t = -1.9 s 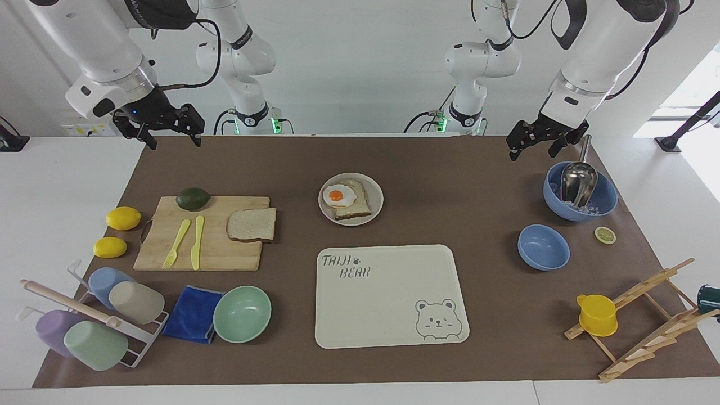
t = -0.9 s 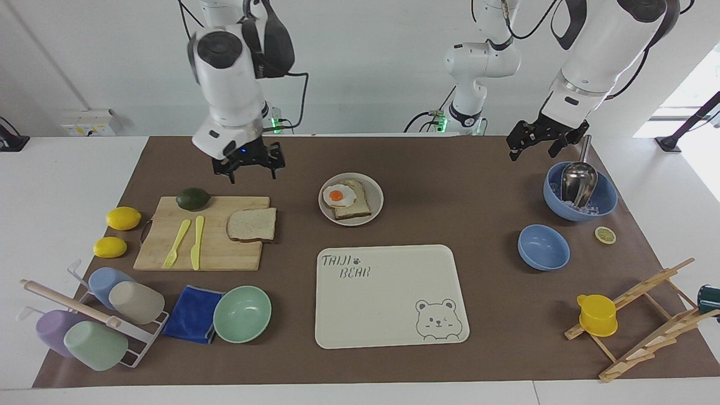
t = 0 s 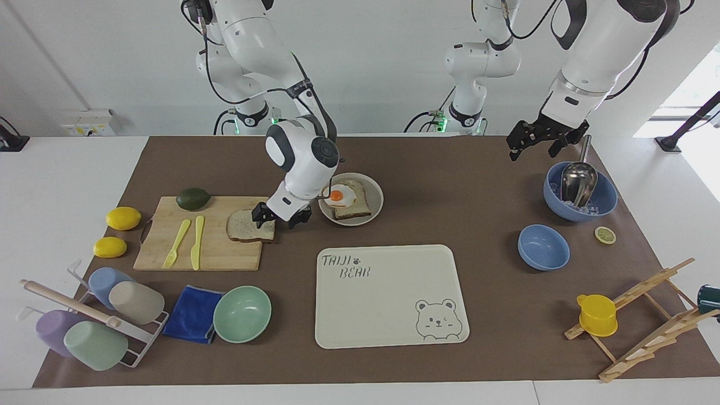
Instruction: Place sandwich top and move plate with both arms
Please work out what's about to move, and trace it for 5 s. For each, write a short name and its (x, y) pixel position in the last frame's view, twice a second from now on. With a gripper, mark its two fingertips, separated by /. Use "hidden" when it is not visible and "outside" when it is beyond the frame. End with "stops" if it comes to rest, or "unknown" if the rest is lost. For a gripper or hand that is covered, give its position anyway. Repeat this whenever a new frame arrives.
plain bread slice: (252, 225) (252, 225) (250, 226) (275, 215) (310, 200) (334, 191) (340, 193) (344, 192) stops
robot's left gripper: (516, 158)/(551, 154) (516, 158)/(551, 154) (515, 158)/(551, 154) (515, 158)/(551, 154) (515, 158)/(551, 154) (515, 158)/(551, 154) (516, 158)/(551, 154) (515, 158)/(551, 154) (515, 158)/(551, 154) (508, 172)/(542, 168) (453, 193)/(484, 192)
robot's right gripper: (258, 226)/(288, 227) (255, 224)/(283, 225) (256, 224)/(273, 224) (283, 211)/(288, 211) (331, 183)/(334, 183) (345, 185)/(348, 185) (351, 187)/(354, 187) (356, 186)/(360, 186) (344, 187)/(367, 187) (232, 160)/(271, 158) (190, 135)/(231, 136)

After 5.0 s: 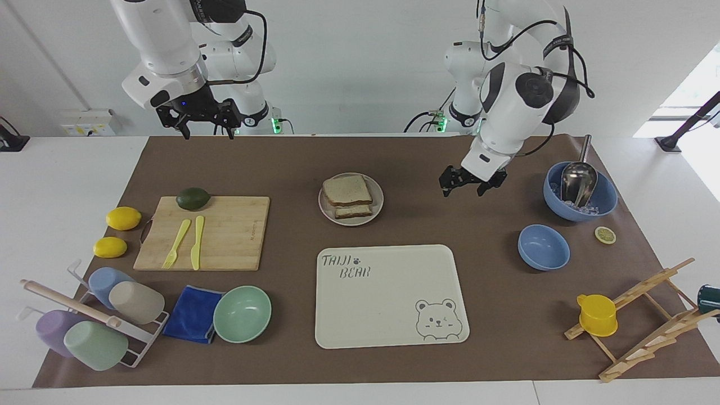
plain bread slice: (347, 191) (347, 191) (347, 191) (347, 191) (347, 191) (347, 191) (347, 191) (347, 192) (350, 196) (366, 205) (377, 248)
round white plate: (351, 199) (351, 199) (351, 199) (351, 199) (351, 199) (351, 199) (351, 199) (351, 200) (354, 204) (370, 214) (382, 257)
bread slice with egg: (351, 200) (351, 200) (351, 200) (351, 200) (351, 200) (351, 200) (351, 200) (351, 201) (355, 205) (372, 217) (384, 261)
robot's left gripper: (448, 194)/(479, 193) (426, 200)/(457, 199) (408, 199)/(438, 200) (384, 191)/(412, 194) (372, 186)/(396, 187) (373, 188)/(390, 188) (370, 193)/(384, 192) (376, 194)/(377, 194) (382, 196)/(383, 196) (400, 199)/(402, 199) (416, 243)/(417, 243)
robot's right gripper: (189, 136)/(230, 136) (174, 140)/(214, 142) (175, 140)/(215, 142) (174, 145)/(214, 147) stops

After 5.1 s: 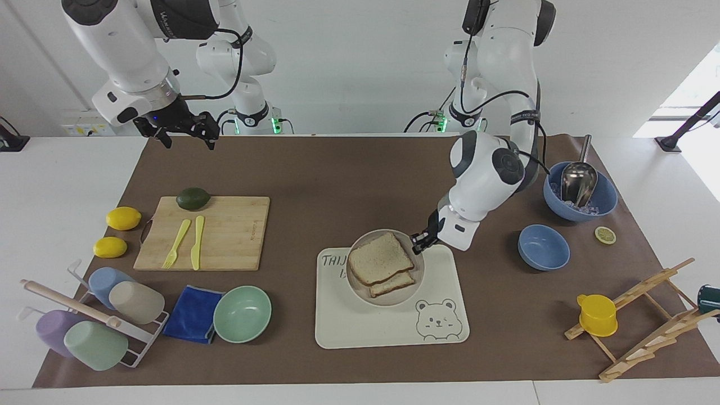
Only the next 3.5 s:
plain bread slice: (379, 259) (379, 279) stops
round white plate: (385, 268) (384, 288) stops
bread slice with egg: (387, 272) (385, 293) stops
robot's left gripper: (417, 253)/(418, 252) (415, 272)/(416, 272) (415, 275)/(417, 275) (417, 279)/(442, 273) (473, 260)/(502, 251) (502, 224)/(534, 215) (516, 170)/(551, 165) (507, 156)/(543, 154)

